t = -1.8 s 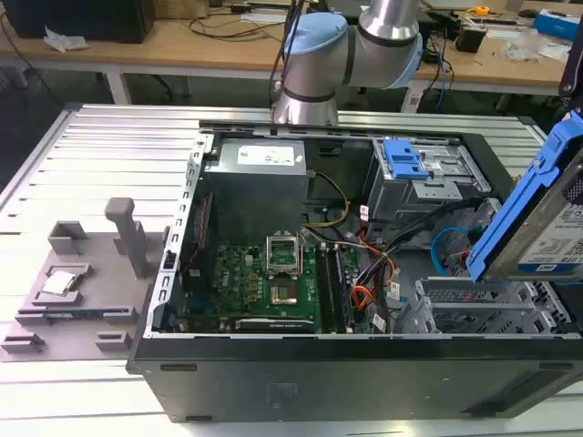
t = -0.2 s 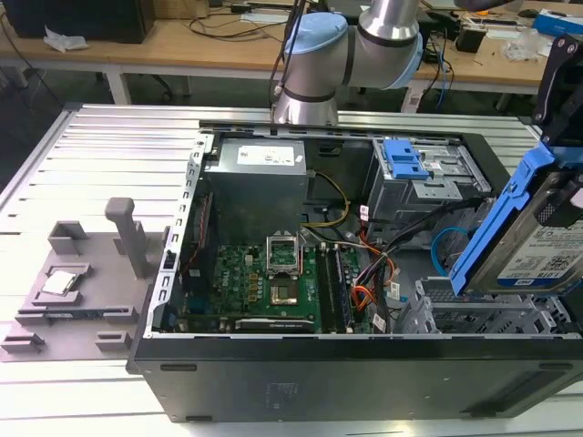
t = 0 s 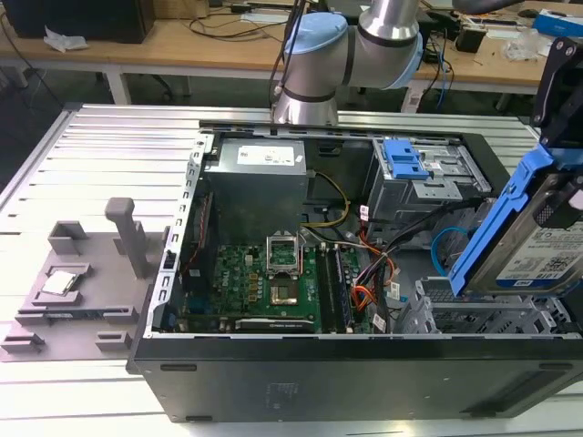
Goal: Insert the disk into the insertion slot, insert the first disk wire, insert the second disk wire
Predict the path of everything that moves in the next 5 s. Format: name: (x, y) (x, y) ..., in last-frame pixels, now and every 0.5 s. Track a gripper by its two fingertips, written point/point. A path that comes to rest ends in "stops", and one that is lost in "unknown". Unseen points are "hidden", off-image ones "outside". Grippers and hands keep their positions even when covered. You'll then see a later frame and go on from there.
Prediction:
hard disk in blue caddy: (551, 232) (545, 235) (538, 237) (529, 239) (522, 237) (518, 240) (514, 244) (510, 248) (506, 252) (501, 257) (494, 265)
gripper: (528, 192)/(546, 217) (523, 198)/(541, 223) (518, 203)/(535, 229) (509, 204)/(525, 229) (500, 202)/(515, 226) (496, 206)/(510, 230) (492, 206)/(506, 230) (487, 213)/(500, 238) (482, 221)/(495, 245) (479, 226)/(491, 250) (474, 233)/(485, 257)

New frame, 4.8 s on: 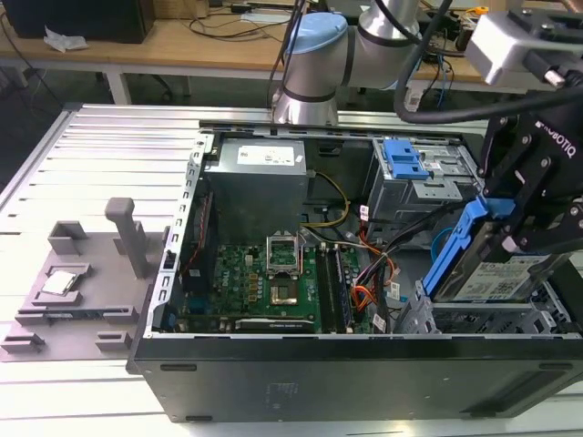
hard disk in blue caddy: (498, 259) (488, 274) (477, 288) (467, 302) (463, 308) stops
gripper: (476, 230)/(488, 254) (472, 237)/(483, 260) (471, 236)/(483, 261) (470, 233)/(485, 264) (473, 241)/(481, 256) (477, 248)/(477, 249) (477, 248)/(477, 249) (477, 248)/(477, 249) (477, 248)/(478, 249) (513, 250)/(513, 251) (508, 252)/(508, 252)

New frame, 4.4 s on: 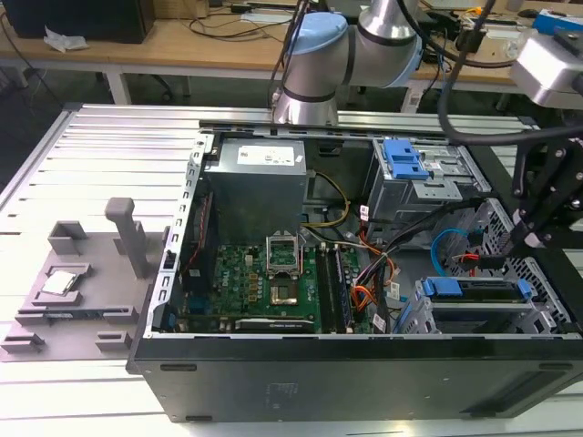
red and orange power wire with black plug: (480, 260) (480, 260) (480, 260) (480, 260) (480, 260) (480, 260) (481, 261) (483, 264) (487, 269) stops
gripper: (505, 249)/(506, 250) (510, 252)/(510, 253) (499, 251)/(499, 252) (496, 246)/(502, 257) (491, 247)/(500, 264) (486, 252)/(494, 269) (486, 255)/(492, 268) (487, 258)/(490, 265) (492, 269)/(495, 275) stops

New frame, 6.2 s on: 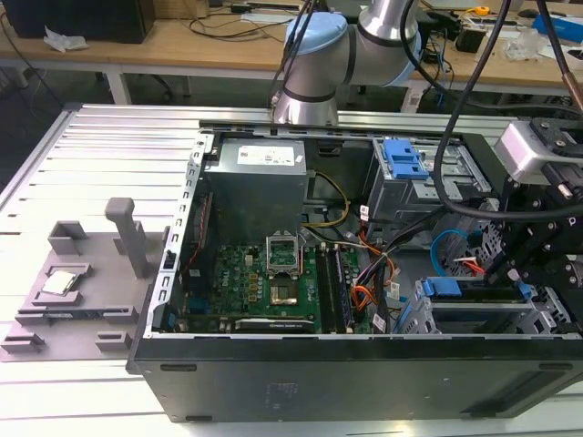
gripper: (492, 272)/(495, 278) (492, 274)/(495, 281) (492, 276)/(495, 283) (491, 278)/(494, 285) (491, 279)/(493, 286) (496, 269)/(501, 281) (508, 260)/(509, 264) (518, 250)/(518, 250) stops

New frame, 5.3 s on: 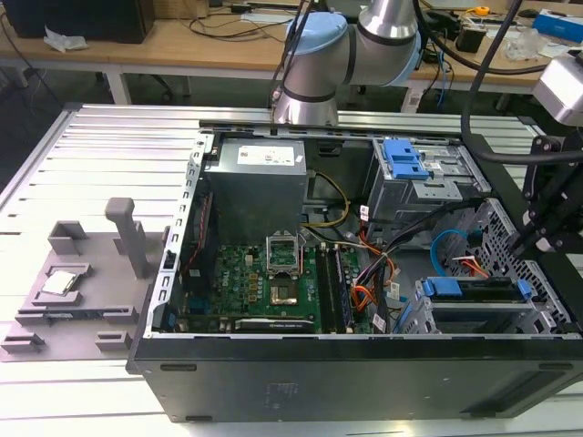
blue SATA data cable: (452, 246) (452, 246) (452, 246) (452, 246) (452, 246) (451, 245) (450, 245) (449, 245) (451, 249) (453, 253) (455, 257)
gripper: (519, 249)/(519, 250) (514, 240)/(523, 257) (499, 225)/(507, 241) (477, 221)/(486, 236) (467, 225)/(477, 240) (462, 228)/(472, 243) (461, 228)/(471, 243) (464, 233)/(468, 238) (465, 235)/(468, 240) (472, 254)/(475, 260) (475, 267)/(478, 272)

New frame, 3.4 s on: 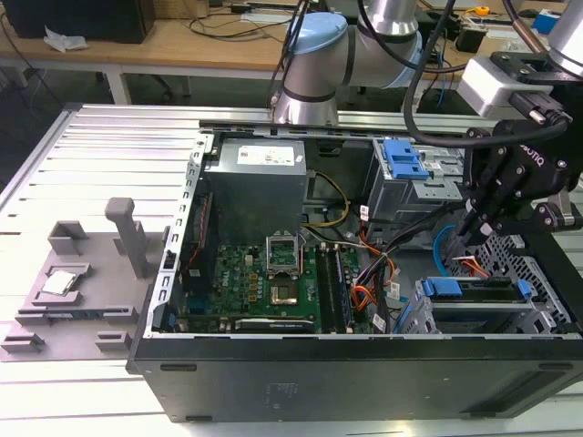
blue SATA data cable: (449, 244) (451, 248) (453, 252) (455, 256) (457, 261) stops
gripper: (464, 232)/(468, 239) (464, 234)/(467, 239) (471, 249)/(474, 254) (473, 265)/(477, 271) (480, 270)/(483, 275) (477, 274)/(480, 279) stops

